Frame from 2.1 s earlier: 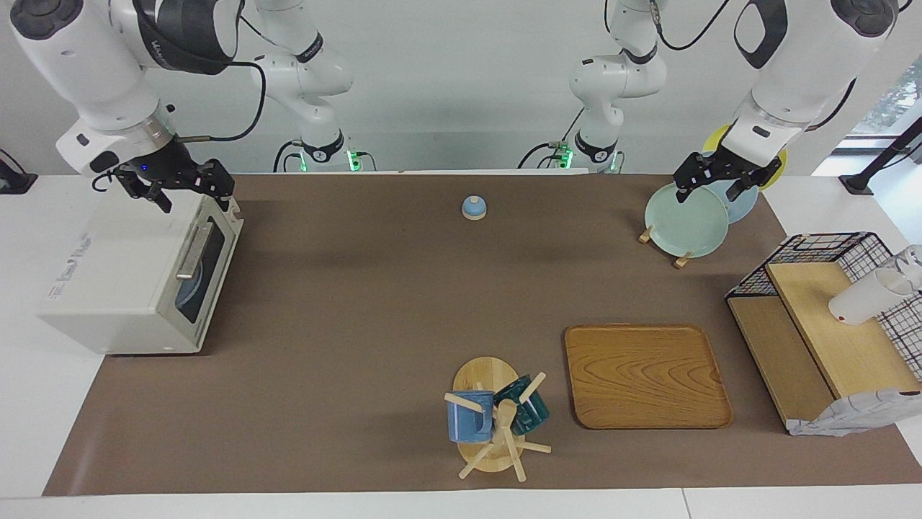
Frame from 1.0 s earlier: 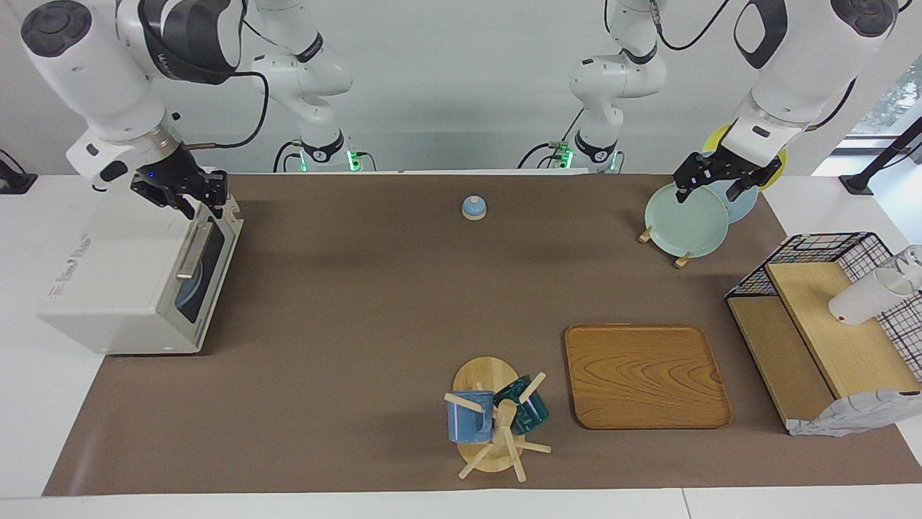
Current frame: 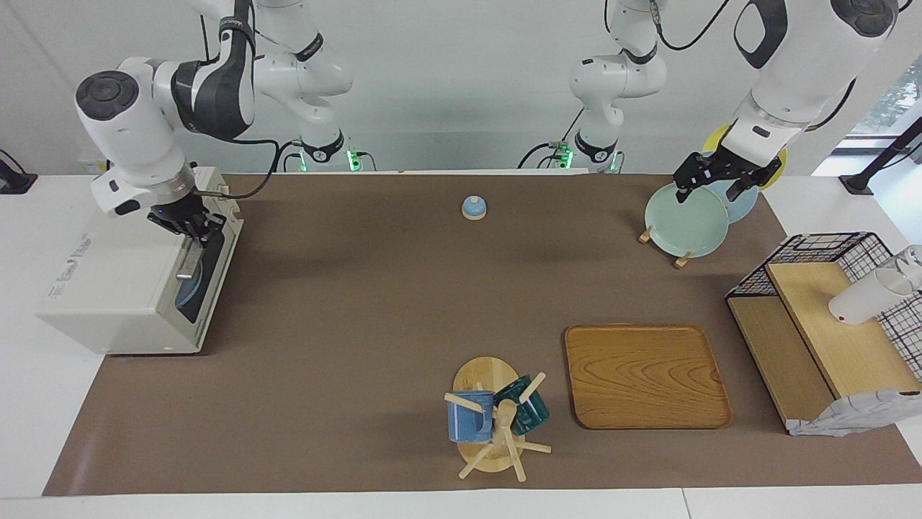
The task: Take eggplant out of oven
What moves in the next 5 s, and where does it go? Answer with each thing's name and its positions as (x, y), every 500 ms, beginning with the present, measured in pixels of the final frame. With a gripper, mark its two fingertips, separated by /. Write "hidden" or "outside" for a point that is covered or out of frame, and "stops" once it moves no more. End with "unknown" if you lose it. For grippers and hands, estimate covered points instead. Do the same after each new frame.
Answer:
toaster oven door: (206, 270) (206, 270) (214, 272) (231, 279) (248, 288) stops
light blue plate: (170, 278) (170, 278) (173, 278) (185, 280) (199, 281) (208, 283) (209, 283) (209, 283) (209, 283) (225, 282) (292, 273)
dark purple eggplant: hidden hidden hidden hidden (176, 287) (187, 287) (187, 287) (187, 287) (188, 287) (208, 286) (279, 280)
robot's right gripper: (201, 244)/(202, 244) (193, 246)/(193, 247) (207, 249)/(207, 249) (269, 276)/(270, 276) (290, 293)/(290, 293) (312, 292)/(312, 292) (274, 275)/(297, 278) (227, 279)/(250, 280) (238, 284)/(258, 284) (252, 278)/(253, 278) (344, 261)/(345, 261)

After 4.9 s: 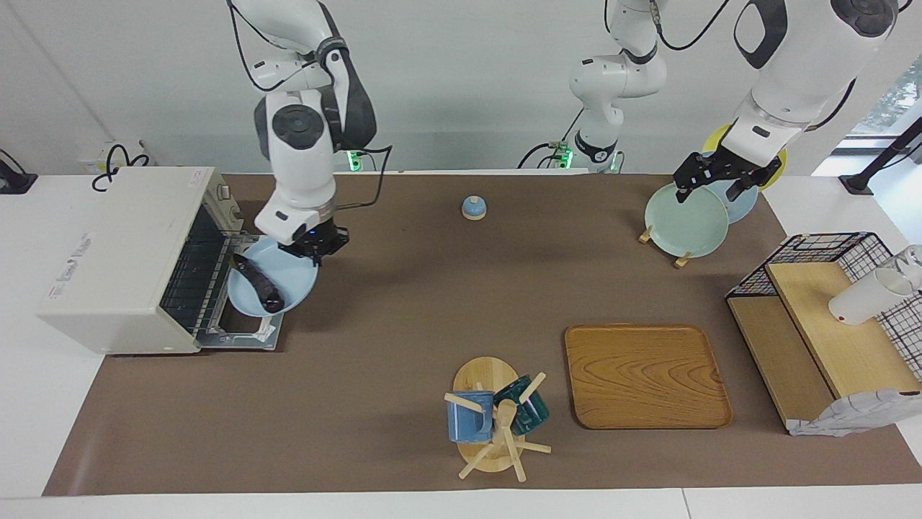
toaster oven door: (251, 291) (251, 291) (251, 291) (251, 291) (251, 291) (251, 291) (251, 291) (251, 291) (251, 291) (250, 291) (224, 275)
light blue plate: (272, 277) (367, 261) (470, 268) (476, 272) stops
dark purple eggplant: (259, 284) (354, 268) (457, 272) (463, 274) (478, 274) (465, 275) stops
robot's left gripper: (684, 198)/(731, 196) (684, 198)/(731, 196) (684, 198)/(731, 196) (684, 198)/(731, 196) (684, 198)/(731, 196) (684, 198)/(731, 196) (678, 198)/(725, 196) (575, 221)/(620, 224) (497, 258)/(537, 264) (461, 274)/(499, 280) (450, 279)/(483, 284)
robot's right gripper: (316, 264)/(317, 264) (441, 249)/(443, 249) (507, 263)/(508, 263) (513, 270)/(514, 270) (505, 267)/(515, 267) (406, 289)/(407, 289) (341, 301)/(342, 301) (310, 306)/(311, 306) (293, 306)/(294, 306) (285, 302)/(287, 302) (228, 282)/(230, 282)

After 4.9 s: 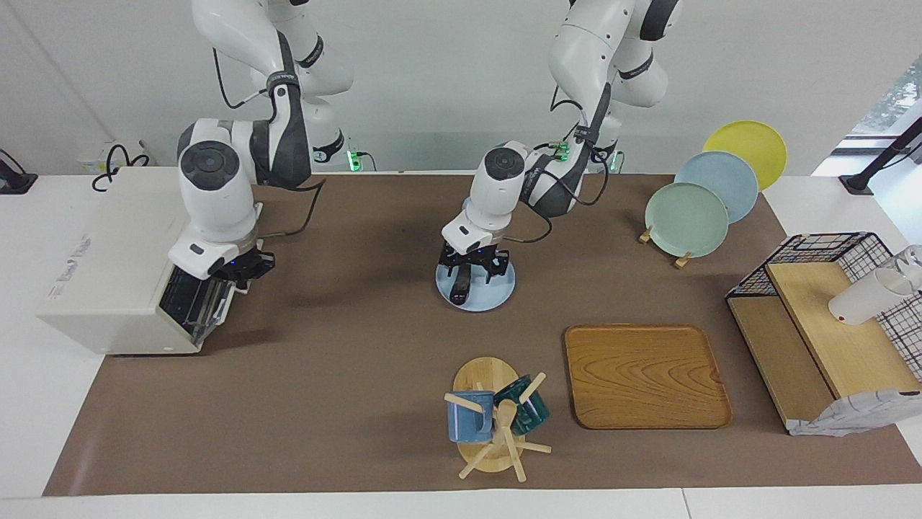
toaster oven door: (228, 277) (210, 270) stops
dark purple eggplant: (462, 275) (469, 277) (496, 283) (601, 317) (646, 355) (649, 364) stops
robot's left gripper: (451, 278)/(486, 284) (459, 284)/(473, 286) (489, 288)/(504, 289) (604, 319)/(619, 319) (644, 365)/(658, 363) (649, 369)/(663, 368) (641, 368)/(680, 366) (662, 342)/(705, 337) (677, 261)/(723, 257) (661, 214)/(706, 210) (653, 206)/(697, 202)
robot's right gripper: (240, 286)/(242, 286) (204, 271)/(206, 271) (186, 227)/(194, 227) (179, 226)/(219, 223) (187, 209)/(241, 206) stops

